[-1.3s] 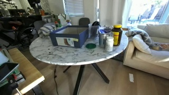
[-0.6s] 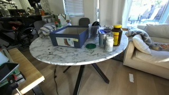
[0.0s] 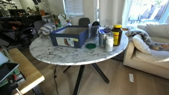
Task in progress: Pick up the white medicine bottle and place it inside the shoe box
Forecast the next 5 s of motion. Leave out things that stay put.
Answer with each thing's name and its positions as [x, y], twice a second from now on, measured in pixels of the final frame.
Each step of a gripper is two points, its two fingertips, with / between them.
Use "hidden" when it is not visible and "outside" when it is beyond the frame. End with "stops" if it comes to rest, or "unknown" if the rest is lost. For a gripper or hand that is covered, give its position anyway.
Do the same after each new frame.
gripper: [41, 3]/[38, 5] outside outside outside outside outside outside outside [110, 19]/[116, 7] [113, 20]/[121, 10] [111, 29]/[122, 23]

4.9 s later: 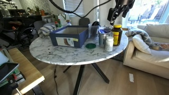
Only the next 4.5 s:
white medicine bottle: [109, 44] [109, 44] [109, 44] [109, 44] [110, 44] [108, 44] [100, 37] [91, 27] [81, 28] [71, 29]
gripper: [112, 25]/[122, 18] [107, 37]/[120, 34] [107, 37]/[119, 34] [105, 39]/[117, 36] [107, 41]/[114, 40] [108, 42]/[114, 41] [97, 34]/[102, 33] [88, 19]/[92, 18] [78, 12]/[79, 11] [67, 11]/[68, 8]

